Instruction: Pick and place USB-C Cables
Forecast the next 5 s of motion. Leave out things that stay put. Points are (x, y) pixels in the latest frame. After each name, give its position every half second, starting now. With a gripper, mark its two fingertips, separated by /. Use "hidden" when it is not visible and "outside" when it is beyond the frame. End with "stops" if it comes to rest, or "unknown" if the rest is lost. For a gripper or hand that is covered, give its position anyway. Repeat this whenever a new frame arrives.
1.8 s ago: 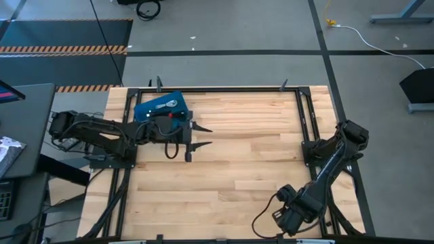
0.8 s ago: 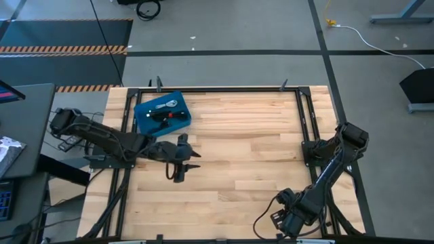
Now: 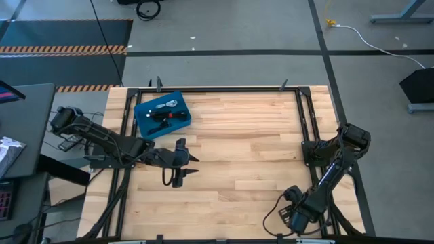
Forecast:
black coiled cable with red strap: hidden hidden (286, 218) (258, 189) (230, 176) (216, 172) (214, 173) (212, 170) (212, 170) (210, 166) (206, 160)
robot's left gripper: (200, 161)/(199, 170) (199, 161)/(199, 171) (199, 161)/(199, 171) (201, 160)/(201, 170) (205, 170)/(203, 181) (207, 174)/(205, 186) (208, 173)/(206, 185) (210, 163)/(209, 176) (212, 163)/(212, 174) (212, 168)/(212, 171) (210, 158)/(211, 161)
robot's right gripper: (295, 214)/(305, 210) (298, 210)/(303, 207) (294, 209)/(296, 208) (264, 194)/(265, 192) (228, 178)/(229, 176) (214, 175)/(215, 173) (213, 178)/(213, 176) (210, 177)/(211, 175) (209, 178)/(209, 175) (210, 178)/(211, 174) (226, 176)/(228, 168)

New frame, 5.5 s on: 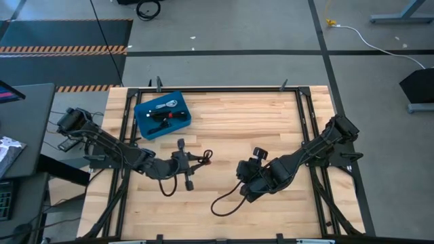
black coiled cable with red strap: (204, 159) hidden hidden hidden hidden (169, 119) stops
robot's left gripper: (208, 158)/(209, 161) (202, 138)/(203, 141) (193, 122)/(194, 124) (174, 108)/(175, 110) (168, 103)/(169, 105) (167, 108)/(168, 110) (171, 103)/(172, 107) (164, 101)/(166, 107) (167, 120)/(169, 126) (165, 123)/(168, 131) (158, 129)/(161, 136)
robot's right gripper: (242, 173)/(244, 166) (239, 175)/(241, 168) (240, 176)/(241, 168) (239, 175)/(239, 168) (237, 178)/(236, 171) (231, 175)/(231, 168) (230, 171)/(230, 164) (232, 174)/(231, 167) (231, 175)/(230, 168) (231, 179)/(231, 172) (231, 179)/(230, 172)

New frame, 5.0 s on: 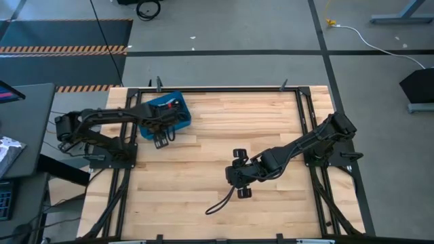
blue plastic tray: (162, 115) (162, 115) (165, 120) (180, 127) (192, 134) (203, 136) (214, 138) (220, 140) (220, 142) stops
black coiled cable with red strap: (171, 119) (171, 119) (174, 123) (187, 131) (199, 137) (210, 140) (220, 142) (226, 144) (226, 146) stops
robot's left gripper: (158, 129)/(161, 136) (160, 132)/(161, 137) (162, 138)/(162, 139) (173, 146)/(174, 146) (185, 151)/(185, 152) (193, 155)/(193, 156) (208, 159)/(208, 159) (211, 159)/(211, 160) (210, 161)/(210, 162) (210, 163)/(210, 163) (209, 165)/(209, 165)
robot's right gripper: (231, 179)/(230, 172) (230, 179)/(229, 172) (230, 179)/(229, 171) (243, 167)/(242, 160) (254, 161)/(254, 153) (260, 156)/(260, 149) (263, 158)/(264, 150) (267, 163)/(268, 155) stops

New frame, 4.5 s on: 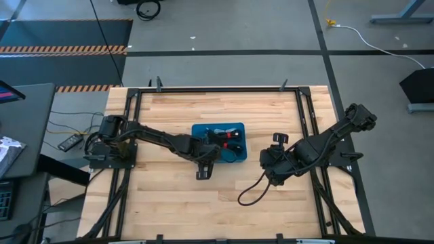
robot's left gripper: (210, 163)/(210, 163) (209, 165)/(209, 165) (211, 163)/(211, 166) (193, 143)/(192, 146) (174, 143)/(174, 144) (173, 143)/(173, 143) (179, 140)/(179, 140) (182, 140)/(182, 140) (187, 143)/(187, 143) (192, 144)/(192, 144) (191, 144)/(191, 144)
robot's right gripper: (267, 162)/(268, 155) (267, 162)/(267, 154) (266, 162)/(267, 154) (266, 161)/(267, 153) (266, 152)/(266, 152) (261, 147)/(261, 147) (257, 143)/(257, 143) (252, 149)/(252, 149) (245, 148)/(245, 148) stops

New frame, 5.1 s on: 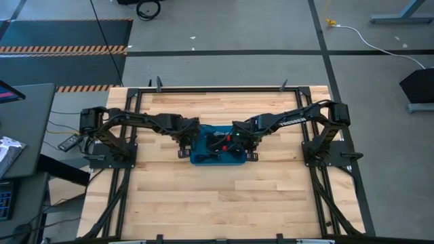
robot's left gripper: (191, 143)/(191, 143) (183, 142)/(183, 143) (174, 144)/(174, 145) (179, 141)/(179, 141) (180, 139)/(180, 139) (173, 139)/(173, 139) (169, 141)/(169, 141) (170, 144)/(170, 144) stops
robot's right gripper: (245, 149)/(245, 149) (251, 149)/(251, 149) (261, 146)/(261, 146) (267, 146)/(267, 146) (274, 142)/(274, 142) (288, 137)/(288, 137) (278, 142)/(278, 142) (275, 147)/(275, 147) (271, 142)/(271, 142) stops

